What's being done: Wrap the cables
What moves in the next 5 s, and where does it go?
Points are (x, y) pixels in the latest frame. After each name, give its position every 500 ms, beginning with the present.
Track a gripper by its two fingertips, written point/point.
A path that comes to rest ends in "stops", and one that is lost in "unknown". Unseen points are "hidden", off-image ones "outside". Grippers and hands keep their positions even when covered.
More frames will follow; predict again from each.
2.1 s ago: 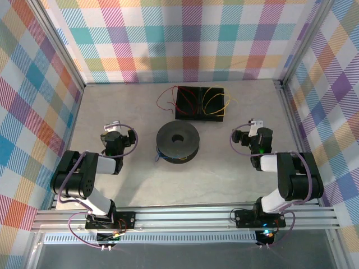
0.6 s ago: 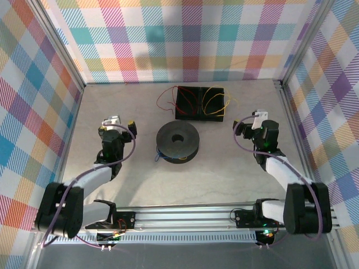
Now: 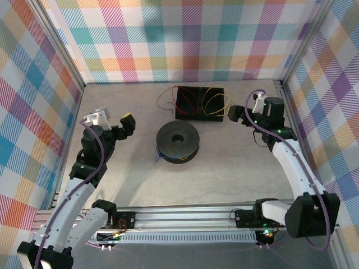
yellow cable: (217, 102) (217, 102) (217, 102) (217, 102) (217, 102) (217, 102) (219, 87) (220, 91) (211, 106) (203, 111) (199, 112)
robot's left gripper: (109, 115)/(130, 112) (123, 128)/(141, 122) (129, 130)/(147, 126) (130, 130)/(148, 126) (131, 130)/(149, 126) (132, 129)/(150, 126) (130, 128)/(148, 125) (131, 129)/(147, 125) (149, 123)/(163, 122) (170, 120)/(177, 121) (163, 107)/(166, 105)
robot's right gripper: (232, 109)/(250, 113) (230, 98)/(237, 100) (225, 87)/(231, 88) (222, 90)/(229, 90) (224, 89)/(232, 88) (227, 94)/(227, 94) (232, 76)/(232, 76) (237, 86)/(237, 86) (226, 101)/(227, 102) (218, 106)/(218, 107) (216, 107)/(216, 107)

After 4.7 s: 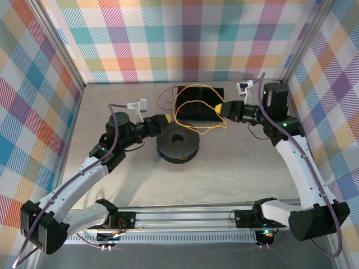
yellow cable: (201, 112) (199, 113) (198, 114) (197, 117) (195, 112) (193, 106) (193, 103) (194, 106) (192, 105) (182, 99) (171, 94)
robot's left gripper: (166, 115)/(171, 115) (173, 111)/(176, 107) (181, 113)/(181, 108) (187, 115)/(185, 110) (187, 113)/(187, 112) (174, 104)/(174, 104) (172, 96)/(172, 95) (174, 98)/(174, 97) (174, 98)/(174, 98) (165, 76)/(164, 76) (131, 61)/(131, 61)
robot's right gripper: (217, 107)/(218, 107) (215, 108)/(215, 108) (215, 110)/(215, 110) (214, 112)/(214, 112) (214, 113)/(214, 113) (219, 121)/(220, 121) (221, 110)/(232, 113) (214, 127)/(219, 128) (204, 119)/(207, 119) (207, 127)/(207, 127) (233, 138)/(233, 138)

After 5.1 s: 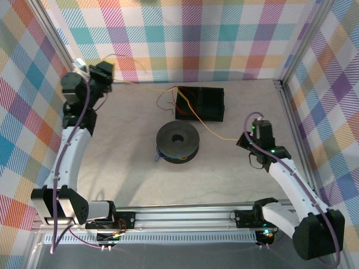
yellow cable: (169, 92) (164, 101) (199, 105) (202, 112) (205, 118) (206, 119) (203, 126) (202, 131) (205, 132) (215, 134) (220, 132)
robot's left gripper: (114, 60)/(114, 59) (94, 65)/(94, 64) (154, 77)/(155, 77) (170, 81)/(171, 81) (176, 87)/(176, 87) (166, 88)/(178, 83) (161, 80)/(175, 76) (172, 95)/(175, 95) (170, 95)/(170, 95) (167, 84)/(167, 84) (177, 87)/(178, 87)
robot's right gripper: (246, 136)/(247, 137) (262, 135)/(263, 136) (246, 127)/(258, 140) (211, 112)/(223, 111) (178, 116)/(185, 106) (182, 116)/(182, 116) (183, 127)/(183, 126) (182, 132)/(182, 132) (185, 135)/(185, 135) (183, 145)/(185, 139) (175, 122)/(186, 110)

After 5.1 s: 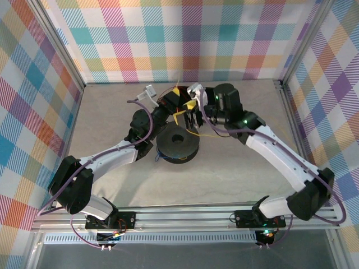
yellow cable: (221, 131) (222, 125) (223, 120) (224, 117) (225, 118) (241, 125) (244, 127) (243, 128) (245, 128) stops
dark grey spool with wires: (178, 142) (178, 142) (178, 142) (178, 142) (178, 142) (178, 142) (179, 141) (180, 139) (175, 135) (169, 135) (168, 136)
robot's left gripper: (179, 88)/(179, 88) (178, 88)/(179, 88) (178, 88)/(178, 88) (177, 88)/(177, 88) (174, 93)/(182, 90) (150, 109)/(166, 104) (154, 137)/(161, 130) (166, 132)/(166, 131) (168, 119)/(168, 119) (178, 125)/(179, 125) (176, 123)/(186, 127)
robot's right gripper: (175, 114)/(184, 106) (175, 116)/(179, 114) (176, 117)/(182, 114) (175, 117)/(180, 114) (180, 116)/(180, 115) (206, 121)/(206, 121) (204, 125)/(204, 125) (203, 126)/(204, 126) (206, 128)/(206, 128) (209, 130)/(209, 130) (210, 130)/(210, 130)

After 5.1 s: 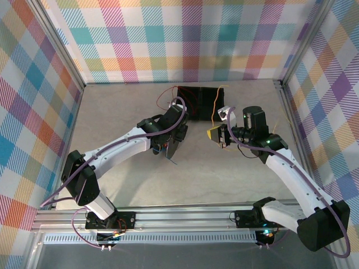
yellow cable: (247, 129) (246, 130) (244, 132) (236, 142) (232, 148) (231, 148) (230, 147) (229, 145) stops
dark grey spool with wires: (168, 136) (165, 141) (161, 150) (170, 139) (174, 132) stops
robot's left gripper: (176, 123)/(186, 127) (157, 118)/(176, 123) (157, 135)/(159, 135) (170, 121)/(171, 121) (170, 113)/(174, 115) (167, 111)/(173, 112) (156, 109)/(176, 113) (156, 118)/(171, 120) (158, 119)/(176, 122) (164, 119)/(175, 121) (169, 120)/(171, 121)
robot's right gripper: (210, 130)/(210, 130) (207, 133)/(207, 133) (205, 136)/(205, 136) (192, 155)/(192, 155) (190, 171)/(191, 171) (190, 171)/(190, 171) (189, 167)/(189, 167) (186, 163)/(186, 163) stops

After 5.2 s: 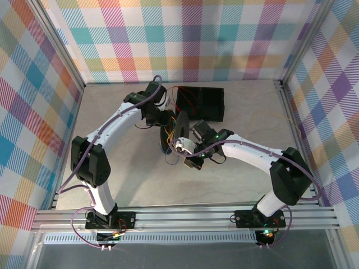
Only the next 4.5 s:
yellow cable: (228, 142) (228, 142) (228, 141) (227, 141) (223, 138) (220, 136) (217, 135) stops
dark grey spool with wires: (174, 132) (174, 133) (176, 132) (176, 131) (169, 123) (166, 116) (166, 113) (167, 114) (170, 115) (173, 117)
robot's left gripper: (169, 121)/(170, 121) (168, 121)/(172, 122) (169, 122)/(174, 123) (172, 122)/(173, 122) (163, 116)/(164, 116) (158, 108)/(159, 108) (157, 105)/(158, 105) (158, 108)/(159, 108) (158, 108)/(159, 108) (162, 110)/(163, 110)
robot's right gripper: (187, 162)/(187, 162) (186, 162)/(186, 161) (185, 160)/(185, 160) (185, 160)/(185, 159) (188, 148)/(195, 140) (202, 144)/(217, 148) (210, 151)/(221, 160) (213, 142)/(217, 151) (213, 143)/(215, 147) (217, 143)/(217, 144)

